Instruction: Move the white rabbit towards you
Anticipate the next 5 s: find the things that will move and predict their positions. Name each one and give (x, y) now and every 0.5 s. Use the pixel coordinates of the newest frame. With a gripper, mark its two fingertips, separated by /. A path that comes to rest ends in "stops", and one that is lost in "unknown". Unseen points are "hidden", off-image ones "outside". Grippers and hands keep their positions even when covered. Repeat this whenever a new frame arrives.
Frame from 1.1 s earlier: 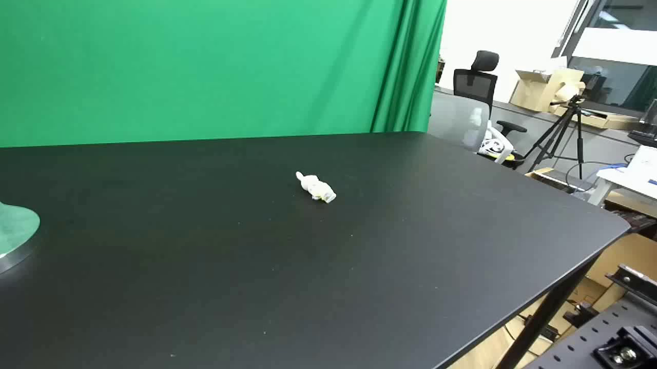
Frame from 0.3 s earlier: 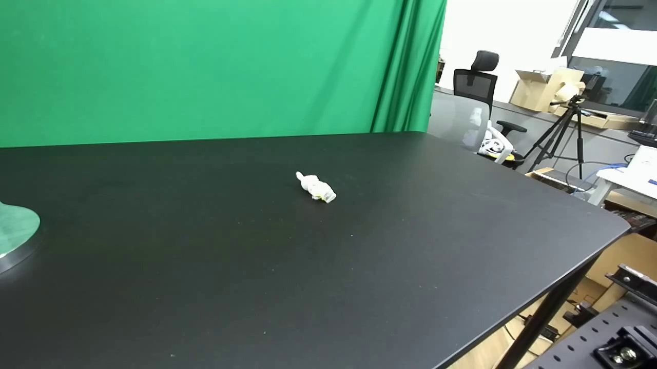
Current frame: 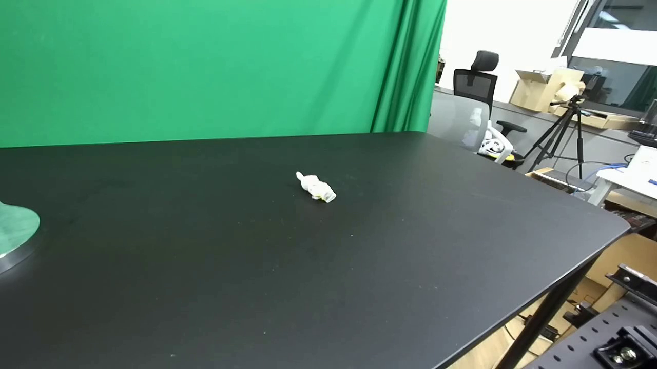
white rabbit figurine: (316, 188) (316, 188) (316, 188) (316, 188) (316, 188) (316, 188) (316, 188) (317, 188) (317, 188) (317, 185) (336, 193)
black two-finger gripper: outside (414, 19)/(457, 30) (386, 68)/(418, 64) (367, 91)/(396, 84) (359, 116)/(388, 107) (341, 154)/(368, 142) (319, 166)/(345, 153) (310, 177)/(331, 166) (309, 186)/(323, 178) (309, 185)/(320, 178) (327, 191)/(343, 187)

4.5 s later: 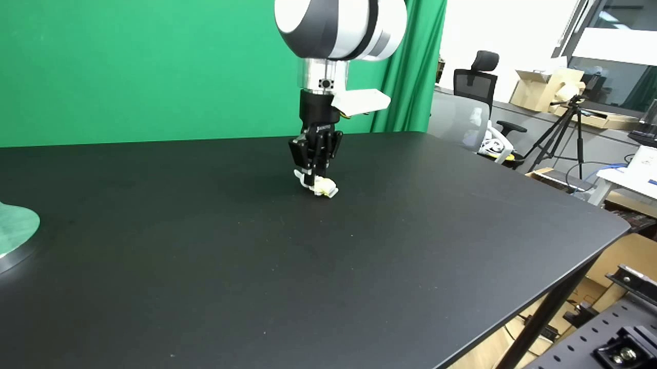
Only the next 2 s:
white rabbit figurine: (317, 184) (337, 194) (357, 203) (376, 212) (376, 212)
black two-finger gripper: (309, 184)/(320, 178) (328, 191)/(345, 188) (348, 198)/(369, 198) (365, 203)/(392, 205) (351, 178)/(397, 180)

